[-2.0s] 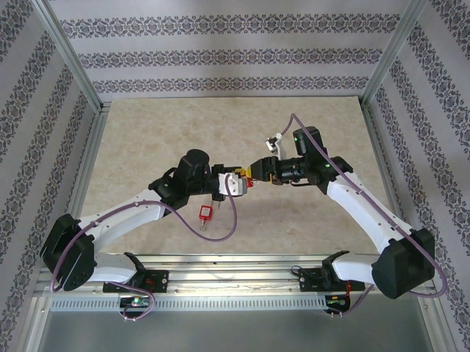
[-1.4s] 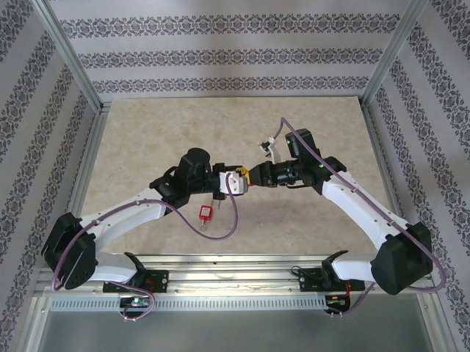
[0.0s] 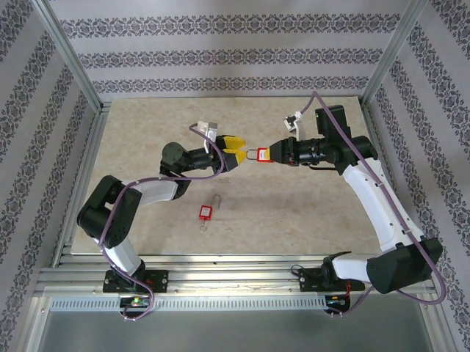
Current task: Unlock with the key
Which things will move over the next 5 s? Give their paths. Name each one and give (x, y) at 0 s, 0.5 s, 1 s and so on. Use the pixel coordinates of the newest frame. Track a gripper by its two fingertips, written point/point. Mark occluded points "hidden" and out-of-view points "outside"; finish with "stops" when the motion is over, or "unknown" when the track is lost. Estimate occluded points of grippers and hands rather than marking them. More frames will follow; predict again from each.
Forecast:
red padlock with key: (260, 155) (260, 157) (256, 158) (249, 159) (244, 160) (242, 161) (241, 163) (240, 168) (239, 175) stops
robot's left gripper: (244, 143)/(246, 153) (253, 151)/(251, 159) (250, 155)/(248, 162) (244, 155)/(243, 159) (238, 160)/(238, 161) (228, 159)/(228, 160) (202, 147)/(214, 157) (217, 167)/(224, 159) (226, 177)/(231, 165) (232, 175)/(234, 170) (237, 165)/(237, 165)
robot's right gripper: (266, 155)/(268, 156) (265, 158)/(268, 159) (263, 159)/(265, 159) (253, 159)/(255, 160) (249, 160)/(251, 160) (248, 158)/(250, 159) (254, 154)/(256, 155) (244, 169)/(246, 169) (242, 176)/(244, 174) (244, 180)/(246, 179) (245, 183)/(247, 183)

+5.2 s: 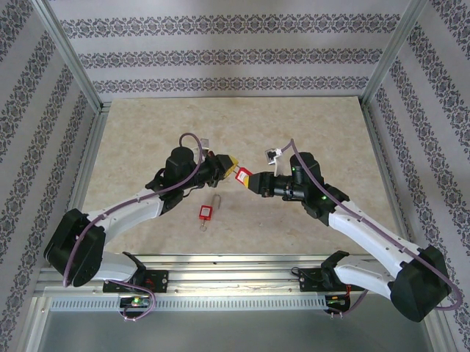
red padlock with key: (241, 175) (244, 174) (240, 181) (239, 183) (239, 183) (237, 180) (239, 173) (240, 168) (237, 167) (234, 168) (232, 168)
robot's left gripper: (236, 163)/(236, 162) (221, 178)/(232, 162) (227, 179)/(235, 163) (233, 174)/(235, 169) (234, 173)/(235, 168) (230, 166)/(233, 162) (223, 161)/(225, 158) (210, 158)/(215, 155) (220, 166)/(225, 162) (226, 164)/(227, 163) (226, 161)/(226, 160)
robot's right gripper: (244, 181)/(247, 181) (249, 180)/(252, 179) (244, 190)/(246, 188) (242, 191)/(244, 189) (243, 190)/(245, 189) (242, 186)/(244, 186) (241, 183)/(242, 182) (246, 174)/(247, 174) (243, 175)/(244, 175) stops

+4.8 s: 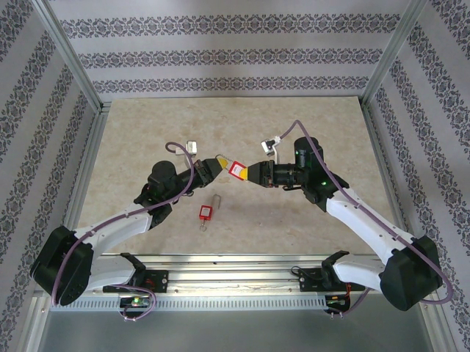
red padlock with key: (233, 168) (232, 167) (231, 168) (231, 171) (232, 172) (235, 177) (246, 178) (241, 183) (242, 185) (240, 191) (239, 195)
robot's left gripper: (226, 163)/(226, 162) (224, 156)/(224, 156) (219, 159)/(220, 159) (217, 168)/(217, 168) (221, 164)/(221, 164) (225, 172)/(225, 172) (222, 173)/(230, 174) (227, 177)/(238, 180) (224, 183)/(233, 175) (228, 188)/(235, 176) (230, 184)/(232, 181)
robot's right gripper: (240, 175)/(241, 176) (240, 171)/(240, 172) (240, 174)/(241, 174) (241, 178)/(241, 178) (240, 180)/(241, 179) (243, 191)/(245, 190) (251, 192)/(253, 190) (247, 196)/(248, 195) (248, 197)/(250, 196) (245, 201)/(247, 199) (247, 203)/(248, 201)

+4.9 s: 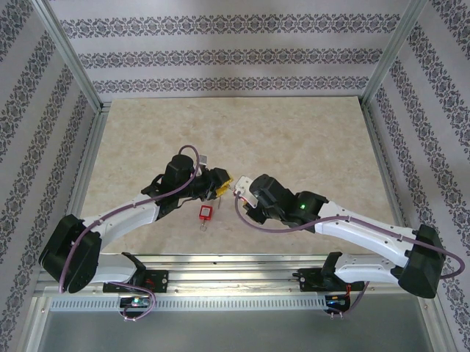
robot's left gripper: (229, 185)/(233, 179) (231, 182)/(231, 182) (232, 178)/(232, 178) (231, 175)/(231, 175) (229, 175)/(229, 175) (228, 177)/(228, 177) (232, 180)/(232, 180) (232, 180)/(232, 180) (235, 177)/(235, 177) (235, 175)/(235, 175) (237, 183)/(238, 183)
robot's right gripper: (247, 203)/(248, 200) (247, 204)/(248, 203) (247, 203)/(247, 203) (246, 199)/(246, 199) (248, 195)/(256, 192) (240, 205)/(253, 195) (235, 206)/(250, 193) (235, 202)/(238, 199) (236, 202)/(238, 200) (235, 201)/(237, 198) (237, 208)/(240, 206)

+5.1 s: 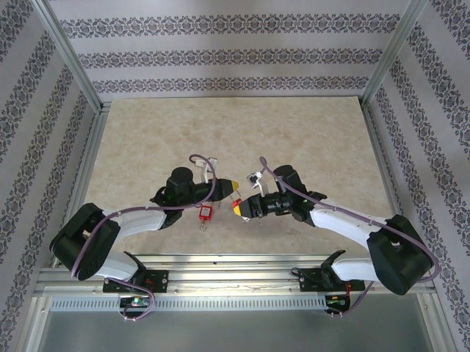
red padlock with key: (236, 202) (227, 210) (219, 218) (226, 218) (236, 217) (243, 217) (240, 215) (239, 215) (242, 216) stops
robot's left gripper: (237, 185)/(237, 184) (229, 190)/(229, 190) (224, 203)/(225, 203) (230, 203)/(231, 203) (246, 201)/(246, 201) (249, 201)/(249, 201) (249, 199)/(249, 199) (250, 199)/(251, 199) (247, 199)/(260, 196) (223, 175)/(243, 170) (147, 153)/(173, 149)
robot's right gripper: (237, 209)/(241, 207) (243, 207)/(257, 207) (245, 208)/(262, 206) (248, 208)/(265, 205) (254, 207)/(271, 205) (241, 221)/(256, 220) (238, 217)/(241, 217) (237, 216)/(243, 217) (240, 210)/(250, 213) (250, 208)/(270, 212) (296, 171)/(323, 172)

